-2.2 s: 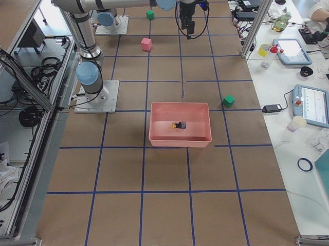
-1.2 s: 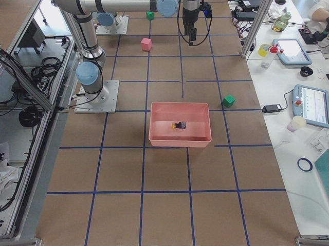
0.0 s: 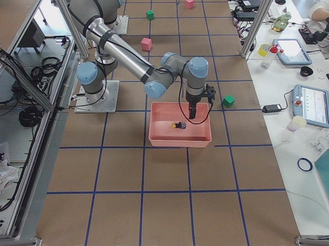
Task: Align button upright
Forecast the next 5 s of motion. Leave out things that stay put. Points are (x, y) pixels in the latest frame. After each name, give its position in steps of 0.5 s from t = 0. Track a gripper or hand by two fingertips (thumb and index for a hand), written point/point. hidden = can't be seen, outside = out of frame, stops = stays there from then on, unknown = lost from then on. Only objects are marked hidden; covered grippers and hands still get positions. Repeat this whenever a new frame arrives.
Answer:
green glass bottle: (281, 23) (281, 23) (285, 21) (296, 17) (307, 12) hidden hidden hidden hidden hidden hidden
hand on the right: outside outside (290, 14)/(286, 12) (297, 11)/(293, 10) (304, 8)/(300, 8) outside outside outside outside outside outside
robot's right gripper: (191, 105)/(191, 118) (189, 113)/(188, 126) (188, 114)/(188, 127) (187, 114)/(187, 127) (186, 115)/(185, 128) (182, 117)/(182, 130) (180, 117)/(179, 130) (180, 118)/(179, 130) (179, 119)/(178, 131) (181, 119)/(180, 131) (184, 120)/(182, 132)

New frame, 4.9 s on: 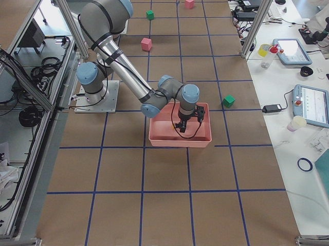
black push button with yellow cap: (179, 126) (179, 126) (179, 125) (180, 121) (187, 101) (193, 77) (192, 63) (191, 49) (187, 47) (183, 49) (180, 51)
green glass bottle: hidden (315, 4) (299, 14) (291, 21) (289, 24) stops
robot's right gripper: (183, 119)/(182, 131) (183, 120)/(182, 132) (181, 123)/(181, 129) (184, 116)/(184, 122) (191, 93)/(192, 99) (197, 66)/(199, 71) (195, 50)/(196, 54) (192, 44)/(193, 48) (186, 47)/(186, 51) (183, 49)/(184, 53) (182, 49)/(182, 53)

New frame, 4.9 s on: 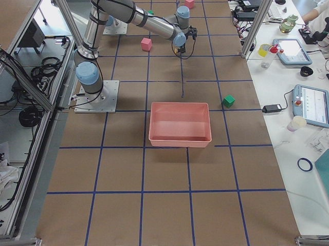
robot's left gripper: outside outside outside outside outside outside (181, 5)/(181, 12) (176, 21)/(176, 29) (179, 26)/(178, 34) (178, 32)/(179, 39) (178, 41)/(179, 48)
robot's right gripper: (182, 49)/(182, 53) (182, 50)/(182, 53) (181, 50)/(181, 55) (182, 45)/(182, 53) (186, 37)/(187, 46) (189, 32)/(189, 42) (182, 27)/(183, 36) (182, 25)/(184, 35) (183, 27)/(184, 38) (183, 30)/(184, 40) (183, 31)/(184, 41)

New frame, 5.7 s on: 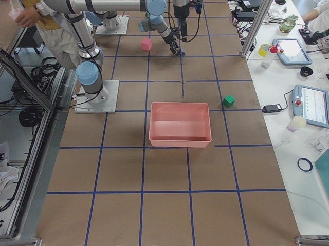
black push button with yellow cap: (179, 52) (180, 51) (181, 49) (183, 43) (183, 40) (180, 43) (179, 45) (179, 47) (179, 50) stops
robot's left gripper: (178, 48)/(179, 55) (178, 50)/(179, 55) (180, 49)/(180, 52) (182, 43)/(182, 46) (180, 39)/(182, 41) (177, 45)/(181, 46) (179, 50)/(183, 51) (179, 51)/(183, 51) (179, 52)/(183, 53) (179, 44)/(190, 45) (185, 28)/(195, 28)

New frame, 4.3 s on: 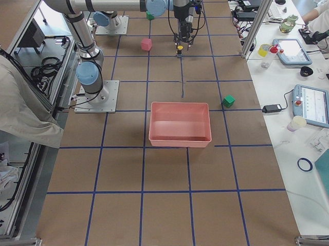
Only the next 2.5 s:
robot's left gripper: (178, 48)/(188, 50) (183, 35)/(194, 35) (183, 16)/(191, 17) outside/(181, 2) outside outside

